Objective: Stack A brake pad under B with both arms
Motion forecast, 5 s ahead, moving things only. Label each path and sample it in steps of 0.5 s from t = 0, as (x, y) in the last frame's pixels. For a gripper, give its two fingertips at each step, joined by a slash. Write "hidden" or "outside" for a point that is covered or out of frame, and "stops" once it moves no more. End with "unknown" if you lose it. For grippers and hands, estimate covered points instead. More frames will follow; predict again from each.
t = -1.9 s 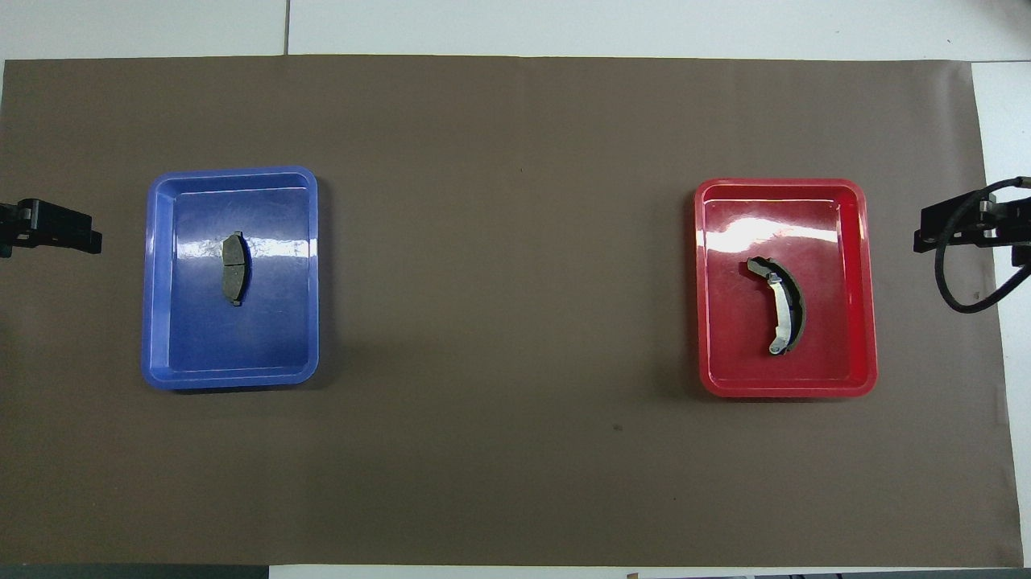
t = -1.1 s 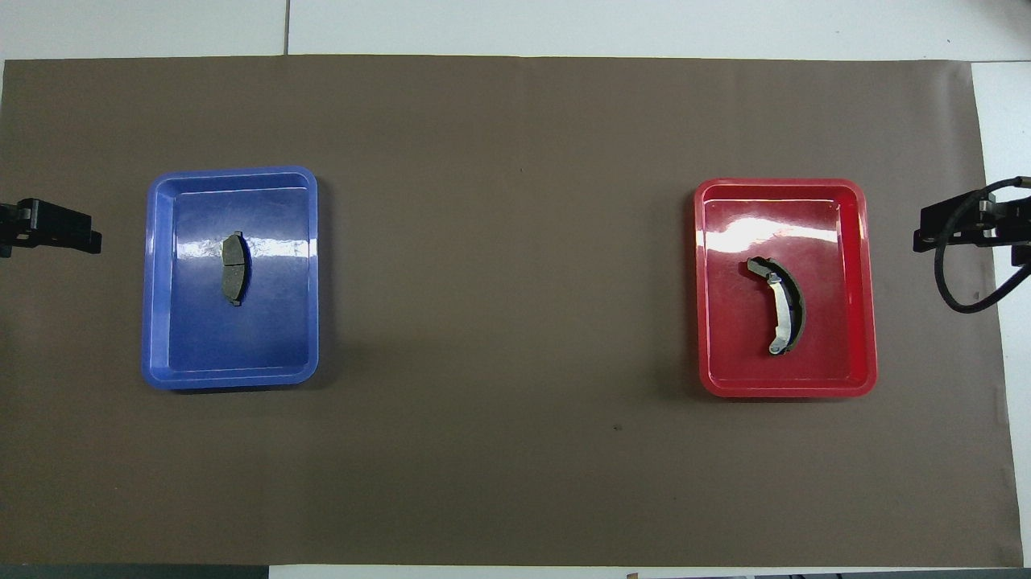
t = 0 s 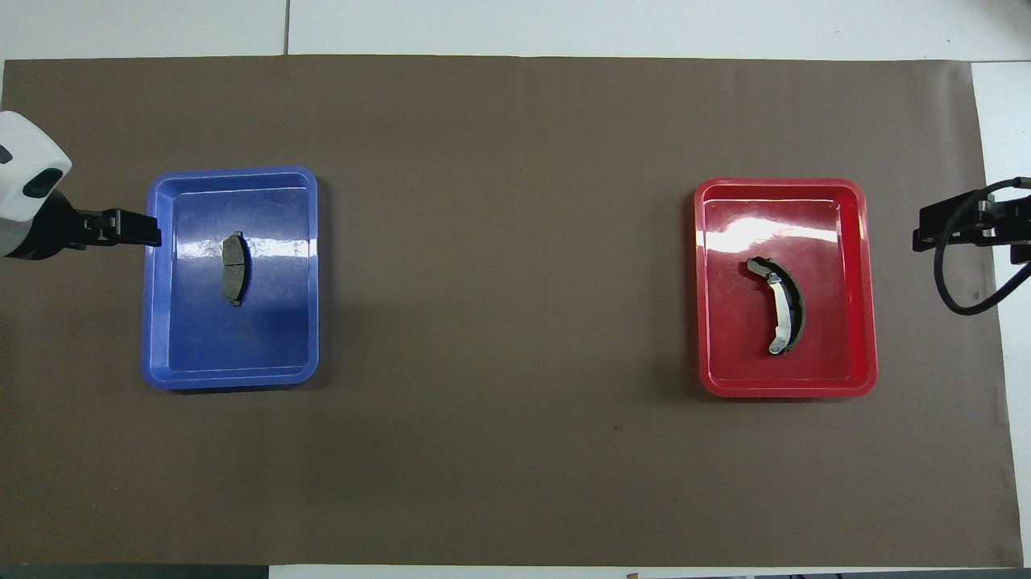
small dark brake pad: (235, 269) (235, 269) (235, 269) (230, 264) (242, 256) (369, 261) hidden hidden (477, 289) stops
curved brake shoe: (780, 304) (780, 304) (780, 304) (780, 304) (780, 304) (779, 303) (778, 299) (778, 274) (721, 258) (627, 249) hidden
robot's left gripper: (142, 233)/(68, 238) (224, 256)/(163, 256) (251, 270)/(195, 270) (243, 272)/(218, 273) (236, 258)/(211, 258) (389, 263)/(364, 263) (478, 291)/(455, 289) (497, 292)/(456, 288) (449, 269)/(388, 267) (292, 244)/(221, 246) (143, 247)/(61, 246)
robot's right gripper: (1016, 251)/(923, 240) (997, 245)/(908, 241) (876, 262)/(810, 266) (828, 289)/(770, 297) (806, 293)/(753, 303) (805, 294)/(758, 303) (794, 294)/(769, 297) (803, 264)/(775, 268) (746, 244)/(717, 251) (618, 241)/(590, 243) (525, 261)/(499, 262)

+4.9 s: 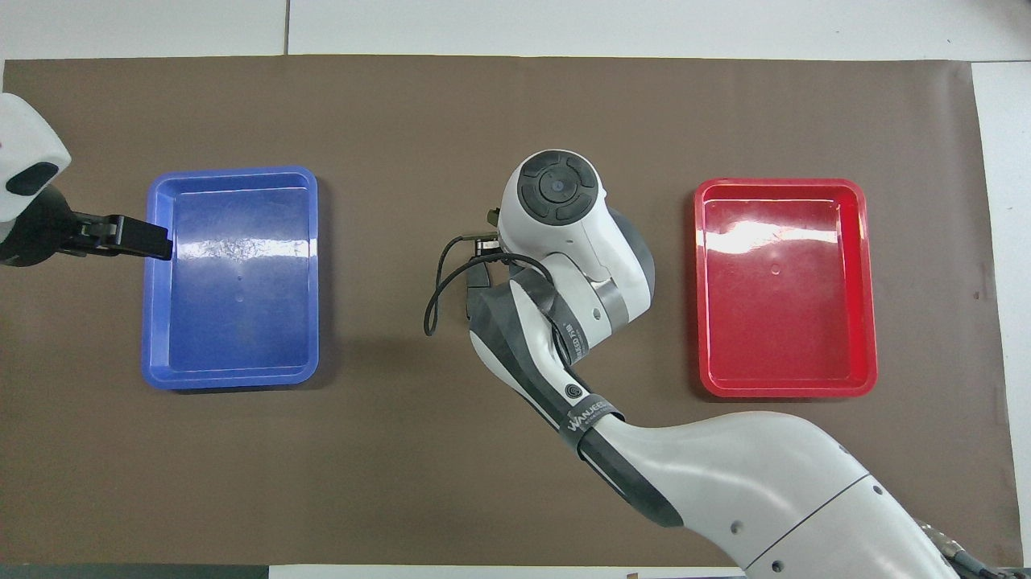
robot's left gripper: (167, 247)/(87, 245) (107, 249)/(25, 252) (62, 254)/outside (67, 258)/outside (76, 257)/outside stops
robot's right gripper: (536, 255)/(510, 256) (504, 275)/(478, 276) (505, 280)/(480, 281) (504, 286)/(479, 287) (515, 289)/(464, 292) (582, 233)/(520, 229) (772, 176)/(699, 165) (912, 210)/(826, 195) (1001, 262)/(908, 238) (1010, 265)/(917, 245) (1017, 264)/(924, 247)

